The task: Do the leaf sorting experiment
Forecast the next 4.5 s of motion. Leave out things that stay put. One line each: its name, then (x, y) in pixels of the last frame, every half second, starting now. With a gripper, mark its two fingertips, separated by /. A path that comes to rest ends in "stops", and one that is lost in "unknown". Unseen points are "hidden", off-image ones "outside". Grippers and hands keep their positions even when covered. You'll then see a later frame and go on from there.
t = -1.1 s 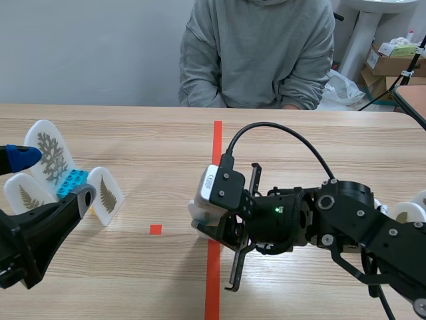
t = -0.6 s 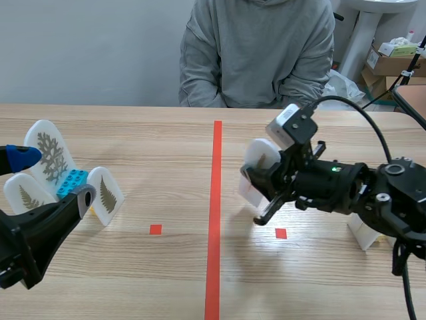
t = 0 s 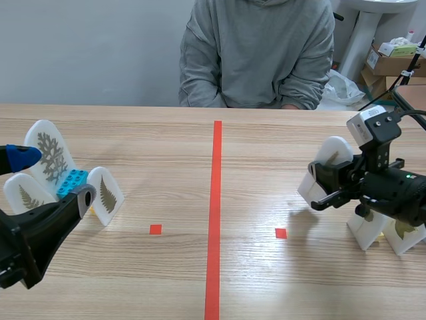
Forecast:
tall white card with grass spike print: (326, 173) (328, 180) (330, 187) (331, 193) (331, 193) (331, 193) (331, 193) (324, 195) stops
robot's left gripper: (42, 156)/(89, 185) (42, 156)/(89, 185) (42, 156)/(89, 185) (42, 156)/(89, 185) (42, 156)/(89, 185) (42, 156)/(89, 185) (42, 156)/(89, 185) (42, 157)/(89, 185) (38, 153)/(84, 171) (38, 155)/(83, 169)
robot's right gripper: (310, 165)/(313, 164) (328, 181)/(331, 180) (322, 184)/(325, 184) (310, 187)/(337, 181) (306, 188)/(340, 180) (303, 167)/(336, 151) (303, 152)/(334, 129) (310, 190)/(343, 162) (353, 183)/(388, 160) (355, 199)/(390, 174)

